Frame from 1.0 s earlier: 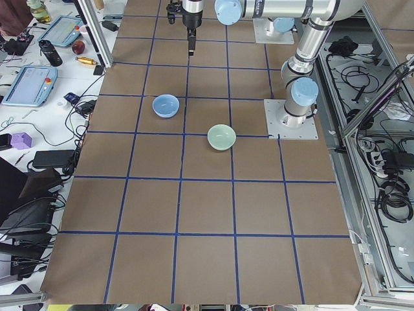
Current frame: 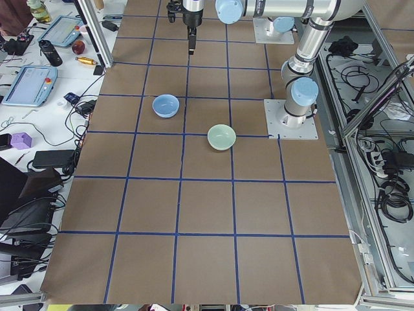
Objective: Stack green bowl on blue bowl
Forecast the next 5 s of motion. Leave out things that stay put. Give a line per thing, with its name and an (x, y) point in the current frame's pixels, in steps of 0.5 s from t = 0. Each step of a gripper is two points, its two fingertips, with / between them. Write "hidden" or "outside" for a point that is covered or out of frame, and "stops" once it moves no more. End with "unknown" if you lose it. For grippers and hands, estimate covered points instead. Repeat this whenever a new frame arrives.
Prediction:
green bowl: (221, 137) (221, 137) (221, 137) (221, 137) (221, 137) (221, 137) (221, 137) (216, 133) (208, 127) (195, 118) (180, 108)
black two-finger gripper: (191, 54)/(191, 50) (191, 59)/(191, 55) (191, 70)/(191, 65) (198, 96)/(198, 91) (213, 136)/(213, 130) (221, 152)/(221, 146) (222, 155)/(222, 148) (215, 150)/(215, 145) (206, 143)/(206, 140) (192, 133)/(192, 131) (177, 122)/(177, 120)

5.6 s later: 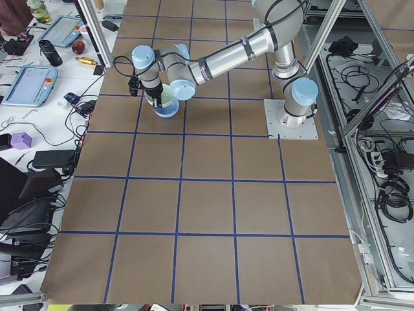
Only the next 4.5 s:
green bowl: (160, 96) (163, 98) (165, 101) (165, 104) stops
black two-finger gripper: (158, 108)/(158, 106) (161, 110)/(161, 108) (164, 112)/(164, 109) (162, 109)/(163, 104) (169, 93)/(170, 88) (179, 73)/(180, 69) (189, 53)/(190, 49) (193, 46)/(194, 42) stops

